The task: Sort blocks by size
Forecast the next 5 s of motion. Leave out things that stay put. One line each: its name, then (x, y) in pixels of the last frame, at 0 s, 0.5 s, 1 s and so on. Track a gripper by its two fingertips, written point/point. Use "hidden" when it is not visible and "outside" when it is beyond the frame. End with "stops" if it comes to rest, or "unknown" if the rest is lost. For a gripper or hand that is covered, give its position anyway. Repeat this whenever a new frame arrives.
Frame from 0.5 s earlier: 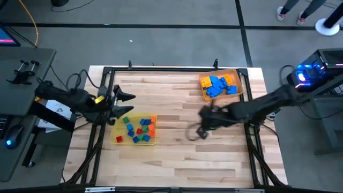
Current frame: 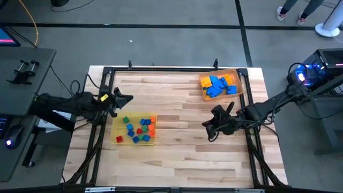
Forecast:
robot's right gripper: (203, 124)/(203, 124) (201, 125)/(201, 125) (202, 129)/(202, 129) (197, 122)/(197, 122) (203, 115)/(203, 115) (212, 104)/(212, 104) (211, 112)/(211, 112) (211, 113)/(211, 113) (211, 115)/(211, 115) (215, 111)/(215, 111) (215, 111)/(215, 111)

